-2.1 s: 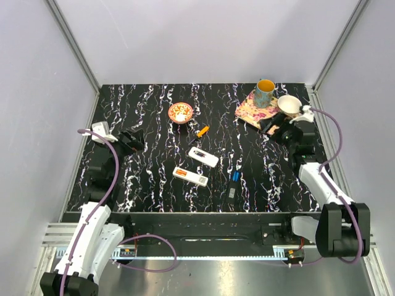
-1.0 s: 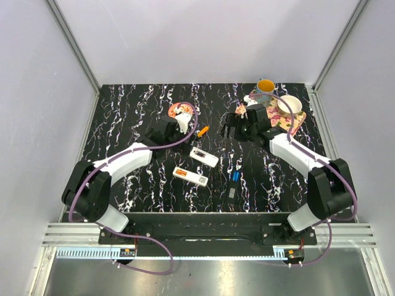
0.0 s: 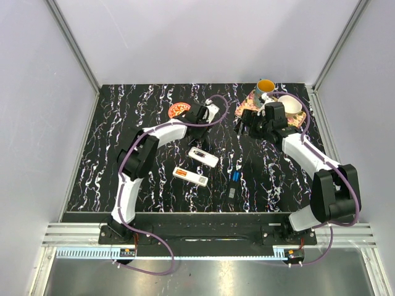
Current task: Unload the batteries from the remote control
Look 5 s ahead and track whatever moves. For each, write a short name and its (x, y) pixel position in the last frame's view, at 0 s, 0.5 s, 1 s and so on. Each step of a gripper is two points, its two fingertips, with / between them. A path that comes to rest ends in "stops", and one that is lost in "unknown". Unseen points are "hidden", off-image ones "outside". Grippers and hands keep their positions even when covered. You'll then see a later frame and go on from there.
orange-handled screwdriver: hidden hidden (192, 118) (192, 146) (211, 153) (248, 161) (263, 155) (272, 154) (274, 154) (262, 156) (238, 158)
robot's left gripper: (196, 130)/(204, 136) (199, 134)/(199, 134) (188, 119)/(189, 119) (190, 146)/(191, 147) (192, 146)/(192, 146) (192, 147)/(192, 147) (182, 147)/(197, 154) (182, 149)/(197, 157) (181, 150)/(196, 158) (177, 151)/(192, 160) (178, 152)/(192, 163)
robot's right gripper: (235, 131)/(252, 134) (236, 131)/(253, 134) (233, 128)/(249, 130) (204, 132)/(213, 131) (189, 138)/(195, 137) (195, 138)/(205, 137) (237, 134)/(252, 135) (258, 143)/(275, 147) (272, 153)/(279, 156) (267, 156)/(268, 157) (231, 153)/(231, 153)

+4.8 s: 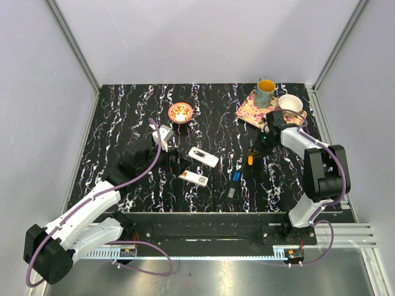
orange-handled screwdriver: (251, 157) (223, 160) (213, 164) (212, 166) (211, 166) (210, 166) (212, 162) (213, 161) (206, 152) (201, 143) (201, 140)
robot's left gripper: (176, 152)/(191, 162) (187, 152)/(198, 167) (200, 152)/(205, 171) (205, 154)/(208, 171) (199, 148)/(205, 169) (205, 150)/(208, 168) (205, 161)/(205, 163) (206, 161)/(207, 164) (204, 154)/(206, 156) (201, 146)/(202, 148) (201, 142)/(202, 145)
robot's right gripper: (251, 156)/(251, 156) (219, 158)/(219, 158) (210, 165)/(210, 165) (210, 165)/(210, 165) (209, 164)/(209, 164) (208, 166)/(208, 166) (208, 161)/(208, 160) (201, 148)/(209, 147) (207, 135)/(219, 132) (210, 135)/(214, 126) (206, 136)/(206, 129)

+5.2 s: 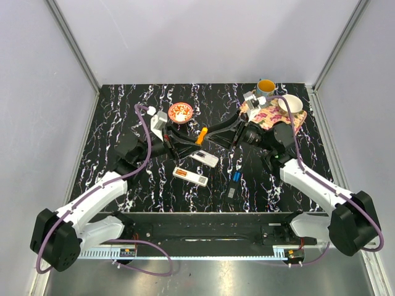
orange-handled screwdriver: (201, 139) (201, 141) (202, 139) (204, 135) (203, 135) (203, 136) (203, 138) (206, 143) (212, 147) stops
robot's left gripper: (202, 142)/(202, 145) (203, 145)/(204, 148) (204, 136)/(206, 146) (207, 136)/(208, 138) (207, 137)/(207, 139) (206, 139)/(207, 141) (205, 140)/(206, 142) (179, 153)/(190, 161) (163, 170)/(179, 171) (168, 168)/(183, 169) (176, 169)/(189, 170)
robot's right gripper: (204, 136)/(204, 130) (200, 132)/(200, 132) (203, 129)/(203, 129) (204, 134)/(207, 126) (202, 135)/(203, 132) (201, 136)/(202, 132) (201, 134)/(201, 134) (207, 137)/(207, 137) (213, 142)/(213, 142) stops

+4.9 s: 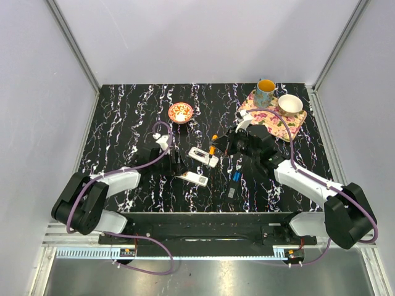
orange-handled screwdriver: (212, 148) (212, 148) (212, 149) (212, 150) (213, 152) (213, 152) (215, 151) (218, 151) (224, 148) (232, 147) (232, 147)
white remote with QR label: (190, 176) (200, 181) (206, 184) (209, 184) (212, 183) (213, 183) (213, 183) (213, 183) (213, 180) (216, 173) (218, 173)
orange battery: (181, 172) (191, 178) (197, 182) (199, 183) (202, 184) (204, 185) (204, 186) (205, 187) hidden hidden hidden
robot's left gripper: (175, 169)/(188, 169) (185, 176)/(197, 178) (188, 178)/(199, 181) (187, 181)/(197, 184) (193, 187)/(201, 189) (194, 190)/(203, 193) (189, 174)/(201, 183) (198, 184)/(207, 195) (201, 183)/(207, 188) (206, 177)/(210, 182) (202, 166)/(212, 178)
robot's right gripper: (213, 143)/(213, 143) (212, 143)/(213, 143) (212, 143)/(212, 143) (213, 143)/(213, 143) (213, 146)/(214, 146) (214, 146)/(214, 146) (216, 146)/(216, 146) (219, 145)/(219, 145) (225, 143)/(226, 142) (234, 142)/(234, 142) (233, 143)/(233, 143)

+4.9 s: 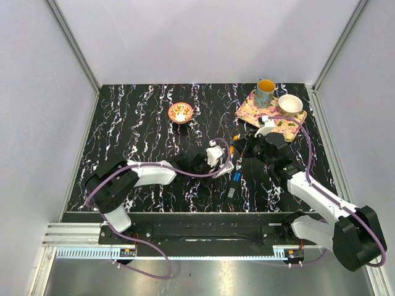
orange-handled screwdriver: (232, 147) (228, 147) (228, 145) (226, 148) (222, 155) (224, 157) stops
robot's left gripper: (203, 166)/(213, 178) (192, 171)/(203, 181) (196, 171)/(206, 181) (204, 172)/(209, 178) (207, 174)/(212, 179) stops
robot's right gripper: (233, 143)/(234, 143) (230, 142)/(230, 142) (232, 139)/(233, 139) (229, 143)/(229, 143) (228, 149)/(228, 149) (230, 153)/(231, 153) (227, 152)/(227, 152) (232, 154)/(232, 154) (227, 153)/(227, 153) (229, 151)/(229, 151) (226, 153)/(226, 152)

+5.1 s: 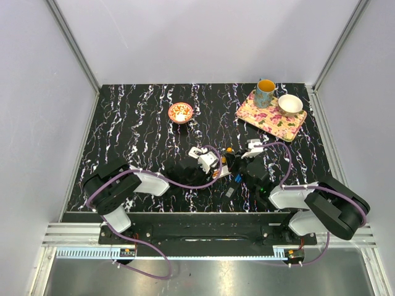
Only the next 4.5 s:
orange-handled screwdriver: (225, 158) (228, 156) (226, 159) (223, 160) (223, 160) (225, 158) (227, 157) (226, 157) (225, 154) (235, 146)
orange battery: (215, 173) (215, 173) (215, 173) (215, 173) (216, 173) (216, 173) (216, 173) (245, 162) (306, 135) (321, 122)
robot's right gripper: (227, 152)/(227, 152) (231, 150)/(231, 150) (230, 153)/(230, 153) (226, 155)/(226, 155) (225, 154)/(225, 154) (230, 151)/(230, 151) (230, 151)/(230, 151) (226, 151)/(226, 151) (225, 151)/(225, 151) (239, 140)/(239, 140)

